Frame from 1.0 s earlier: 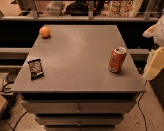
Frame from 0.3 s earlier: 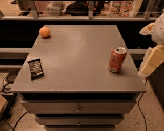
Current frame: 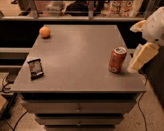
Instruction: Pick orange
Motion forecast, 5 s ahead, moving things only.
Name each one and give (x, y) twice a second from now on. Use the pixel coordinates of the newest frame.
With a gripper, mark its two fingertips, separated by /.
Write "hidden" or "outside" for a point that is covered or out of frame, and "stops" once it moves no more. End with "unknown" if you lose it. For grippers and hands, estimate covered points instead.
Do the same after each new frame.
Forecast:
robot gripper: (131, 71)/(131, 29) (109, 64)/(112, 28) (91, 60)/(97, 30) (81, 57)/(87, 32) (76, 53)/(82, 29) (67, 48)/(74, 25) (57, 46)/(66, 26) (45, 44)/(56, 26) (43, 43)/(55, 26) (40, 42)/(52, 27) (37, 42)/(49, 27)

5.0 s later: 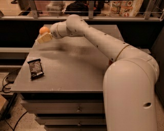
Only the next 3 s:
orange: (45, 32) (45, 32) (45, 32) (43, 32) (43, 32) (45, 27) (46, 19)
red soda can: (117, 60) hidden (117, 58) (116, 56) (115, 56) (116, 57) (115, 59)
robot gripper: (37, 42)/(49, 27) (35, 41)/(47, 27) (34, 40)/(45, 27) (36, 36)/(44, 28) (37, 34)/(43, 28) (39, 29)/(45, 23) (40, 23)/(47, 15)

